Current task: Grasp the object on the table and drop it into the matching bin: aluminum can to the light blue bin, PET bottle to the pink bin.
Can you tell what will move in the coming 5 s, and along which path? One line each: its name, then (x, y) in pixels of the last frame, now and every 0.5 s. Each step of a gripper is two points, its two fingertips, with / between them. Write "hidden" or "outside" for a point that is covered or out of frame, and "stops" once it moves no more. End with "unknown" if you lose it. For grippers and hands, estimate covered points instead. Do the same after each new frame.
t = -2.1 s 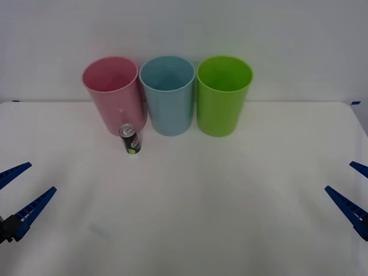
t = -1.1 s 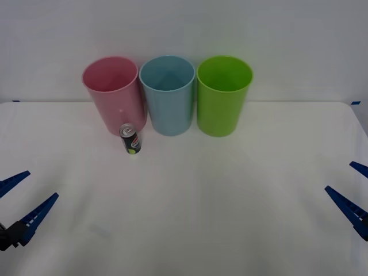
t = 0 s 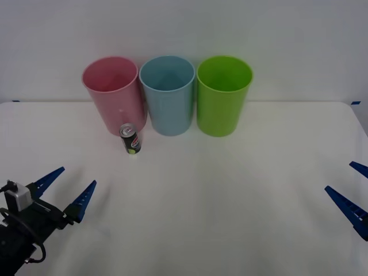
black aluminum soda can: (131, 139) (131, 139) (131, 139) (131, 139) (131, 139) (131, 139) (131, 139) (130, 139) (129, 140) (128, 141) (112, 145)
robot's left gripper: (92, 180)/(62, 169) (108, 170)/(80, 161) (121, 159)/(94, 149) (130, 151)/(102, 142) (139, 146)/(111, 139) (142, 141)/(114, 133) (144, 139)/(116, 131) (144, 139)/(116, 131) (134, 137)/(126, 135) (132, 137)/(130, 136) (117, 140)/(115, 139)

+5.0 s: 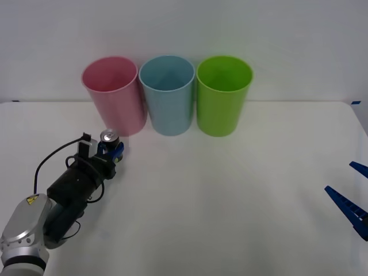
black aluminum soda can: (112, 145) (84, 150) (86, 126) (91, 100) (95, 74) (118, 59) (140, 45) (161, 31) (163, 31) (165, 53) (171, 98)
robot's left gripper: (117, 140)/(115, 139) (90, 143)/(88, 143) (78, 135)/(75, 135) (77, 103)/(75, 103) (103, 65)/(101, 64) (133, 40)/(131, 40) (156, 28)/(153, 28) (167, 23)/(164, 23) (168, 23)/(166, 23) (173, 24)/(162, 22) (185, 27)/(152, 19)

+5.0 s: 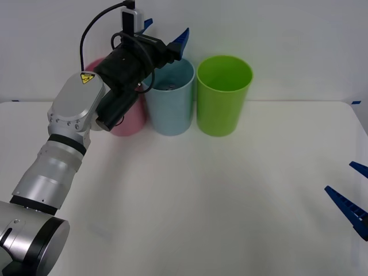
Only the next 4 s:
robot's left gripper: (185, 27)/(152, 19) (182, 30)/(150, 22) (166, 38)/(135, 33) (133, 57)/(102, 51) (91, 89)/(61, 80) (54, 135)/(25, 118) (26, 173)/outside (11, 193)/outside (5, 203)/outside

